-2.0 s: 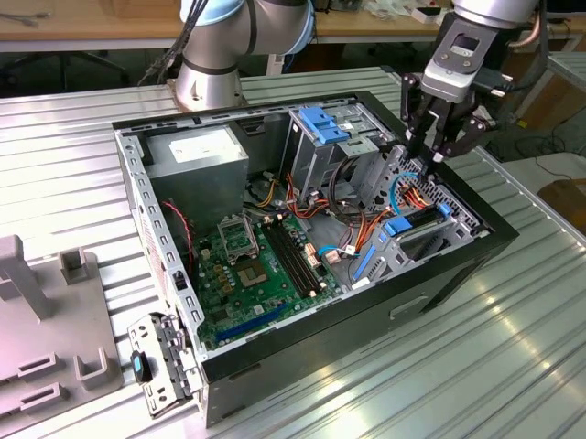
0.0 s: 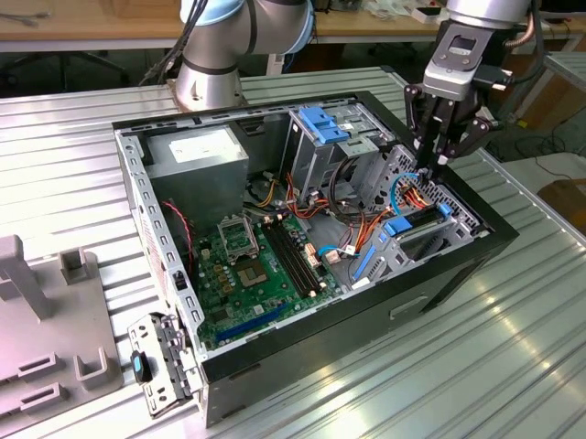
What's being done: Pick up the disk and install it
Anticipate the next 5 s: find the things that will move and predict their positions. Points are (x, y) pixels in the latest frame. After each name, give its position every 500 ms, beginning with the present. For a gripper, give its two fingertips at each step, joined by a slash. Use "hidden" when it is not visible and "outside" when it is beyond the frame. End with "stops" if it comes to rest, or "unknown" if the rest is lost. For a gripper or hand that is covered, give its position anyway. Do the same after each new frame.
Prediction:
gripper: (433, 174)/(420, 165) (431, 174)/(418, 165) (428, 176)/(416, 167) (429, 176)/(417, 167) (426, 173)/(421, 170) (427, 175)/(424, 173) (425, 178)/(422, 175) (432, 191)/(429, 187) stops

